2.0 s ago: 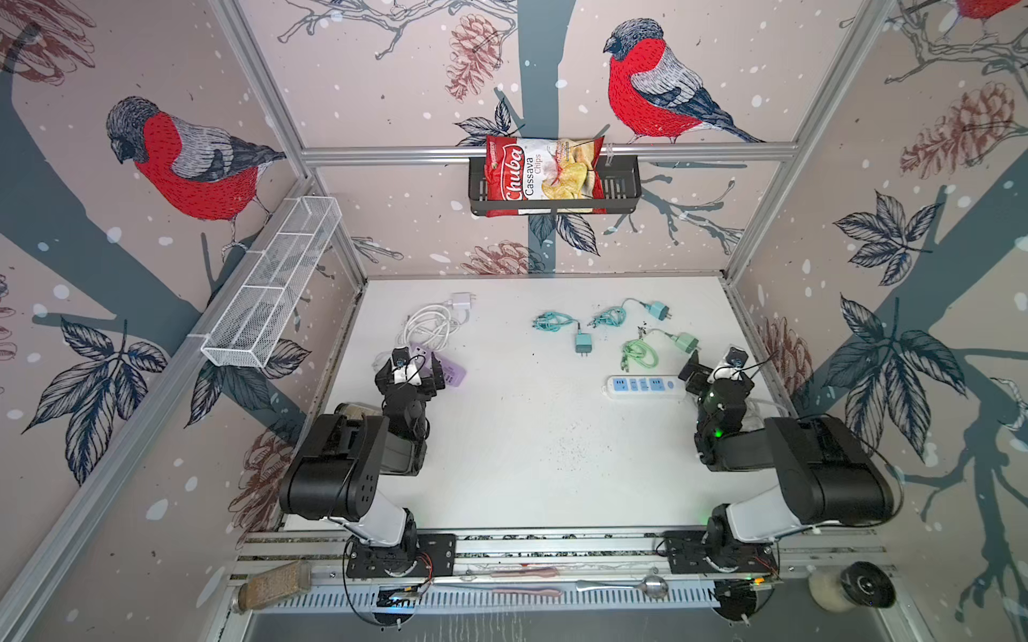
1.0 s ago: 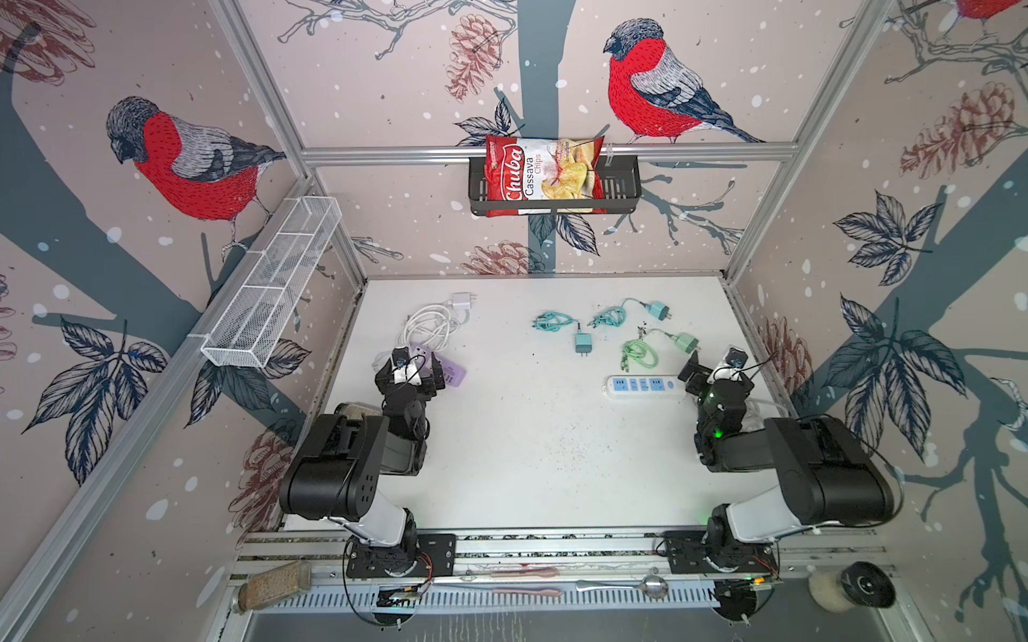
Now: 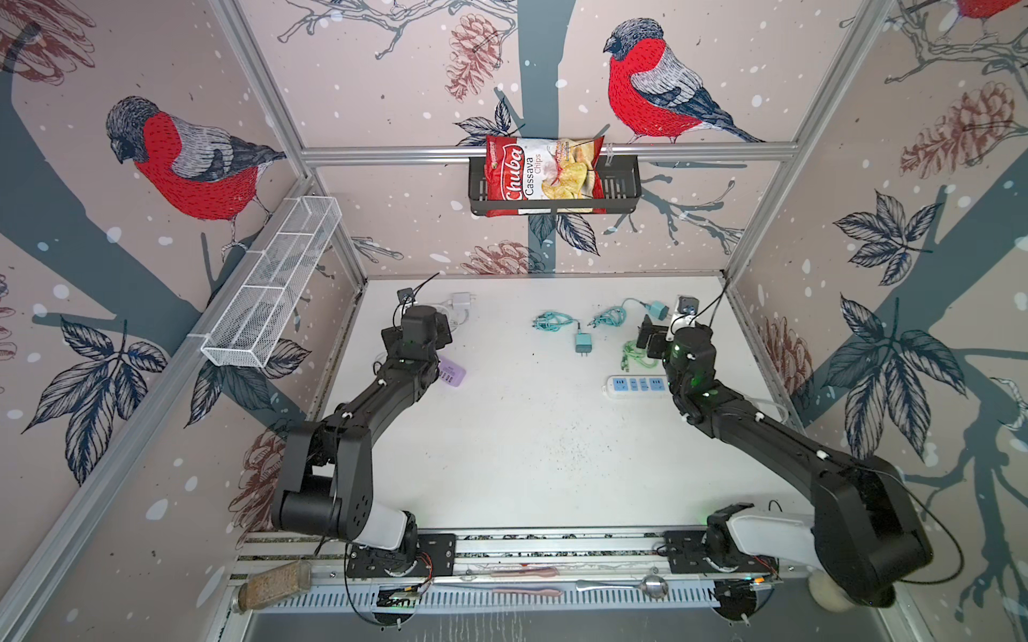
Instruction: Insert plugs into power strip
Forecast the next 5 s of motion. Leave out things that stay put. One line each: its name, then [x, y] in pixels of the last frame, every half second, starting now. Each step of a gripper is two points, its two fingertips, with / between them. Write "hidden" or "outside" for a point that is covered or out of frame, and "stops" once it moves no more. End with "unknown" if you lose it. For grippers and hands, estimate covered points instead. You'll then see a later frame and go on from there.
purple power strip: [439, 368] [439, 368] [439, 368] [439, 368] [442, 370] [473, 384] [508, 388] [520, 379] stops
robot's left gripper: [395, 329]/[434, 319] [406, 347]/[436, 334] [416, 367]/[443, 352] [421, 373]/[445, 357] [430, 366]/[444, 356] [467, 384]/[482, 373] [509, 382]/[524, 371] [512, 380]/[530, 367] [499, 371]/[525, 355] [444, 344]/[471, 326] [436, 324]/[461, 310]
robot's right gripper: [647, 317]/[689, 322] [598, 340]/[638, 337] [585, 353]/[623, 348] [583, 356]/[620, 350] [583, 358]/[620, 352] [593, 354]/[629, 350] [587, 360]/[621, 356] [580, 366]/[613, 360] [568, 368]/[601, 360] [541, 369]/[573, 358] [511, 371]/[543, 357]

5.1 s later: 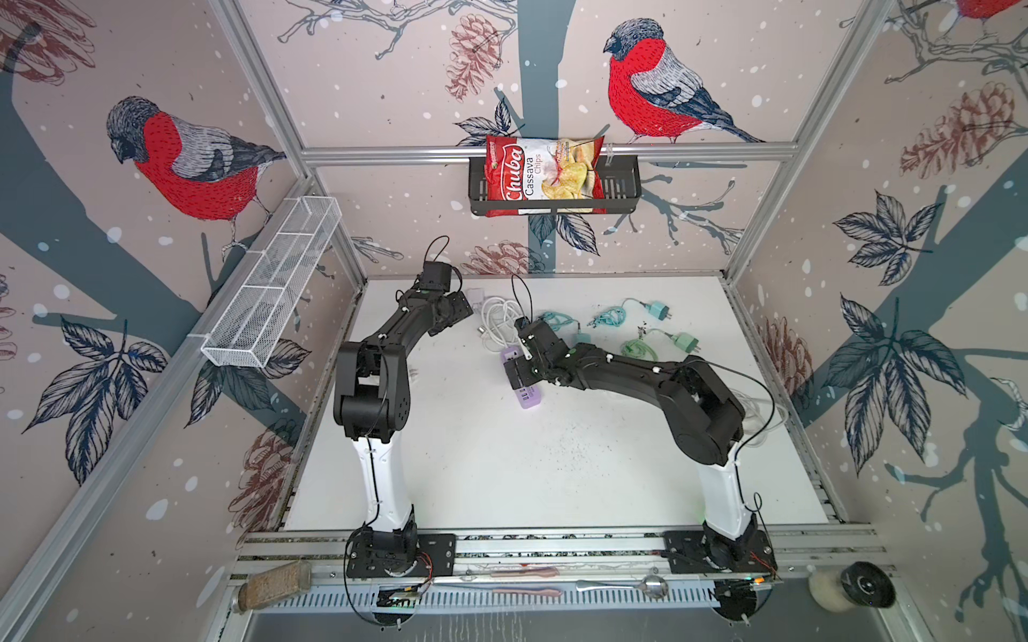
white charger plug: [475, 295] [477, 294] [485, 291] [495, 289] [505, 287] [516, 282] [524, 276] stops
robot's left gripper: [439, 323]/[464, 309] [456, 315]/[478, 303] [462, 309]/[482, 297] [467, 306]/[485, 297] [468, 308]/[473, 306] [460, 308]/[471, 303] [464, 301]/[478, 294] [476, 298]/[494, 290] [488, 295]/[506, 286] stops
robot's right gripper: [507, 372]/[539, 358] [509, 373]/[541, 359] [510, 371]/[543, 358] [511, 375]/[543, 360] [513, 382]/[544, 368] [517, 384]/[541, 372] [523, 394]/[544, 384] [526, 399]/[550, 389] [540, 392]/[570, 384] [542, 384]/[571, 376] [543, 373]/[572, 364]

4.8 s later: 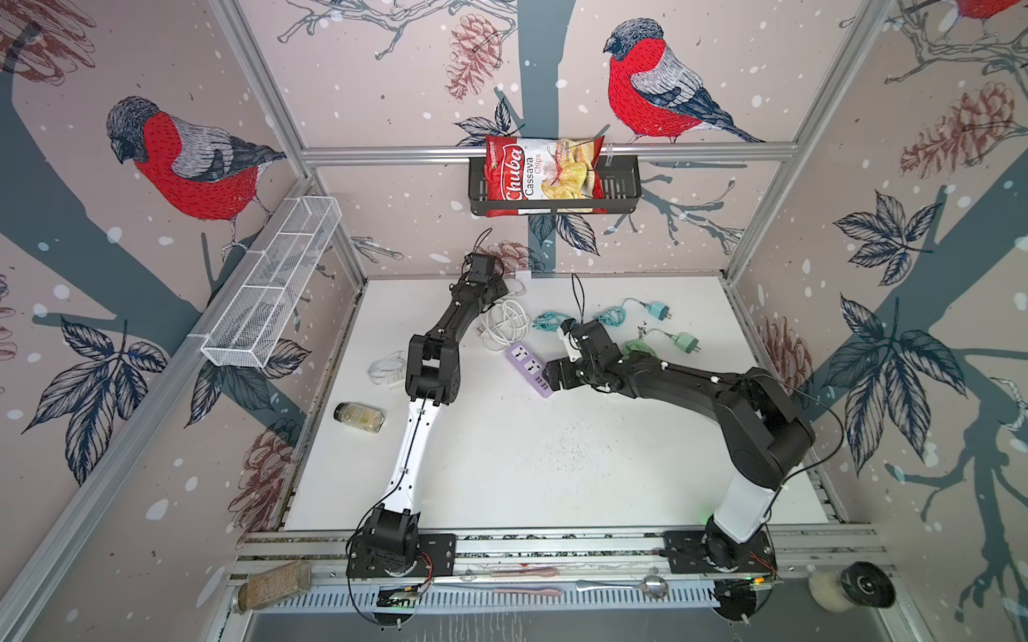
robot's left gripper: [488, 293]/[502, 286] [487, 295]/[501, 288] [478, 306]/[492, 300] [477, 292]/[492, 285] [471, 295]/[486, 289] [462, 314]/[480, 304] [461, 303]/[479, 291] [466, 286]/[483, 275] [488, 283]/[507, 276] [511, 285]/[526, 278] [511, 287]/[525, 279]
robot's right gripper: [544, 374]/[573, 366] [542, 378]/[571, 367] [538, 367]/[567, 356] [532, 327]/[560, 319] [508, 296]/[529, 293] [503, 290]/[522, 289] [499, 282]/[516, 283] [500, 281]/[516, 283] [522, 280]/[539, 283] [549, 303]/[567, 304] [554, 308]/[572, 309]

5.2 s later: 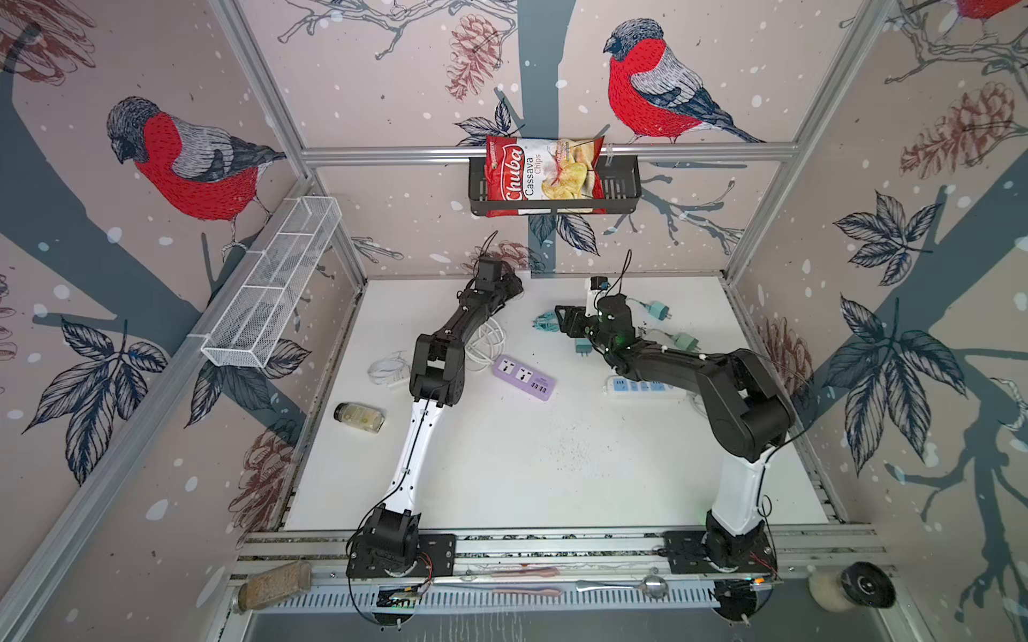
purple power strip: [525, 376] [525, 376] [528, 378] [536, 383] [546, 388] stops
white charger plug: [520, 276] [517, 276] [488, 278] hidden hidden hidden hidden hidden hidden [453, 340] hidden
robot's left gripper: [506, 289]/[520, 281] [479, 297]/[494, 288] [448, 318]/[461, 309] [438, 340]/[451, 331] [433, 343]/[453, 330] [424, 314]/[447, 304] [419, 314]/[442, 306] [426, 317]/[448, 308] [436, 313]/[456, 305] [439, 336]/[459, 327] [436, 315]/[459, 311]
robot's right gripper: [556, 308]/[575, 309] [559, 309]/[581, 310] [556, 315]/[578, 315] [553, 314]/[576, 314] [545, 315]/[571, 313] [543, 343]/[570, 337] [547, 352]/[574, 346] stops

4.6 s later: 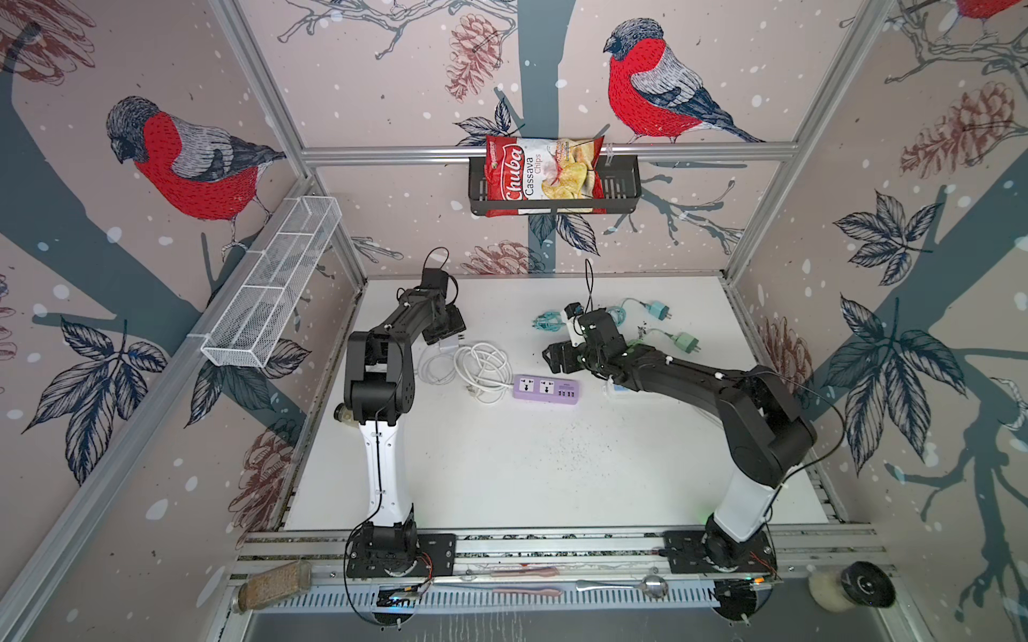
robot's left gripper: [440, 337]/[460, 328] [437, 326]/[458, 323] [453, 354]/[466, 347] [456, 344]/[468, 331] [451, 349]/[463, 334] [443, 346]/[454, 330] [444, 336]/[457, 321] [455, 333]/[471, 321] [458, 333]/[472, 323] [457, 334]/[472, 326] [456, 317]/[472, 312]
robot's right gripper: [543, 354]/[571, 347] [544, 357]/[572, 350] [545, 364]/[572, 357] [548, 368]/[574, 361] [550, 372]/[576, 365] [549, 374]/[574, 366] [547, 375]/[572, 367] [546, 376]/[571, 367] [547, 376]/[572, 367] [553, 367]/[579, 361] [548, 352]/[573, 350]

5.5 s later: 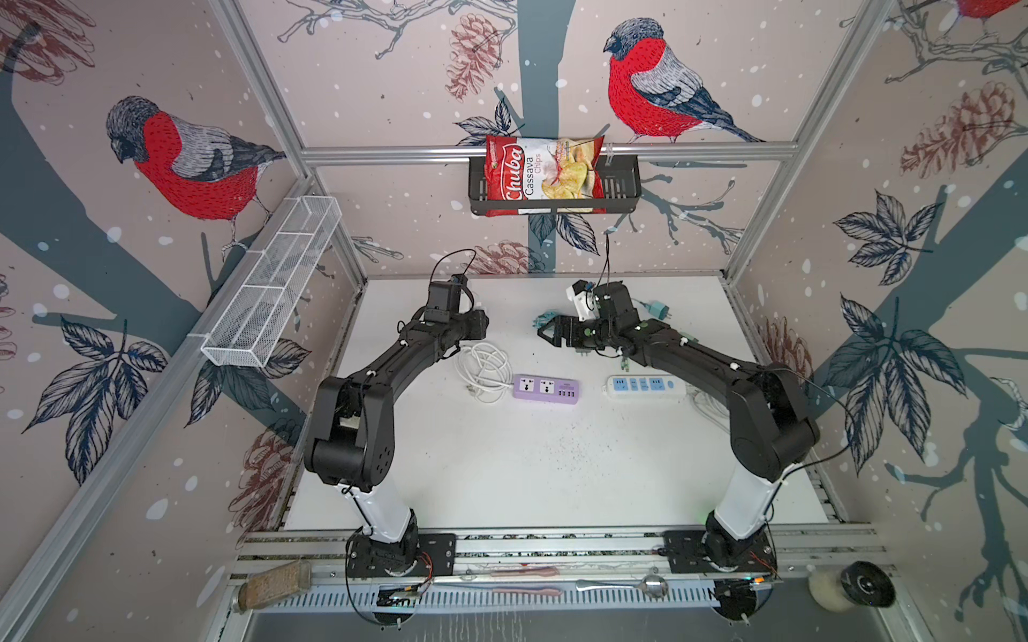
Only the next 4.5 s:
white charger plug: hidden hidden [525, 334] [525, 334] [525, 335] [525, 335] [524, 335] [524, 331] [526, 331] [531, 358]
robot's left gripper: [470, 322]/[487, 321] [507, 333]/[523, 340] [514, 335]/[529, 343] [516, 337]/[531, 345] [518, 338]/[532, 347] [518, 339]/[533, 347] [518, 336]/[533, 344] [513, 338]/[533, 349] [507, 336]/[535, 351] [460, 343]/[499, 350]
robot's right gripper: [539, 333]/[562, 335] [524, 337]/[546, 338] [521, 334]/[540, 335] [518, 332]/[531, 334] [519, 335]/[527, 336] [521, 337]/[527, 337] [522, 331]/[529, 331] [519, 331]/[526, 331] [521, 324]/[529, 323] [529, 353]/[539, 352]

